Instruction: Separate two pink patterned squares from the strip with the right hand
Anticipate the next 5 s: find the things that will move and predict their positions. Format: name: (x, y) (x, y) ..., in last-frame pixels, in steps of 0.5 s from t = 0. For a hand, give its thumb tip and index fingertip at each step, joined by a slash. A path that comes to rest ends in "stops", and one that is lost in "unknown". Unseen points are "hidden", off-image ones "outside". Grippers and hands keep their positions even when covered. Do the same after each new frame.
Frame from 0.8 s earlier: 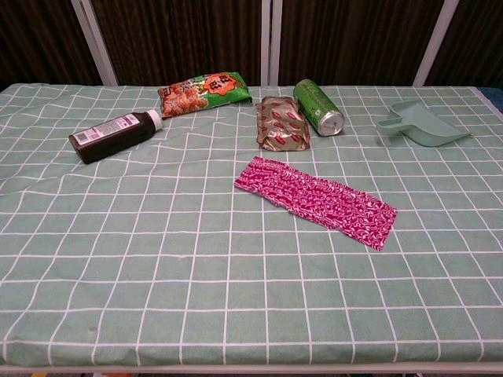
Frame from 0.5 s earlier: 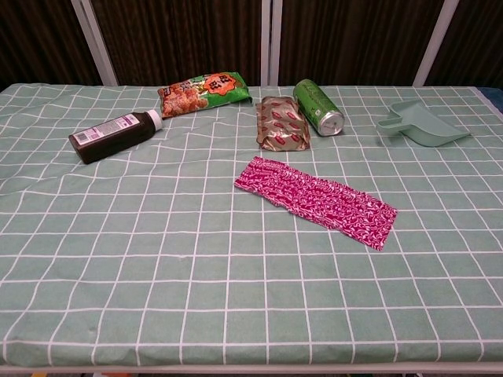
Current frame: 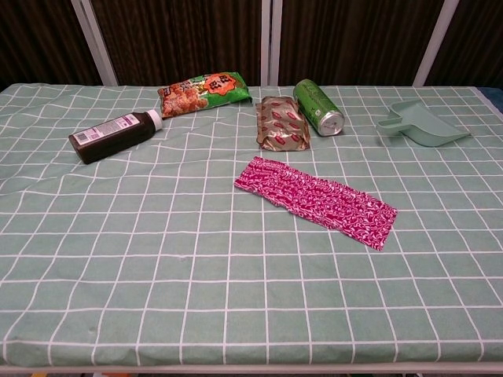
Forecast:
pink patterned card: (373, 223) (373, 223) (373, 223) (373, 223) (373, 223) (373, 223) (377, 219) (396, 212) (420, 205) (440, 201) (447, 200)
five-fingered robot hand: outside outside (501, 247)/(439, 179) (469, 270)/(391, 206) (451, 274)/(375, 215) (446, 276)/(371, 220) (451, 274)/(376, 217) (471, 267)/(396, 211) (494, 261)/(419, 205) (501, 252)/(436, 198) (481, 248)/(415, 196)

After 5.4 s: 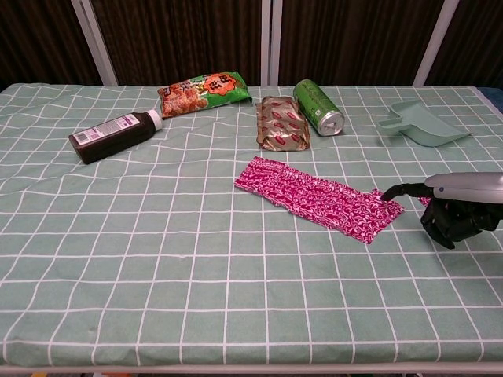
pink patterned card: (373, 216) (371, 220) (365, 228) (363, 232) (364, 232) (355, 242) (342, 260) (323, 276) (313, 278) stops
five-fingered robot hand: (452, 248)/(380, 199) (449, 259)/(375, 210) (448, 276)/(368, 226) (447, 281)/(366, 229) (448, 274)/(369, 223) (441, 287)/(359, 235) (432, 303)/(345, 250) (417, 318)/(327, 265) (414, 291)/(329, 240) (429, 231)/(352, 181) outside

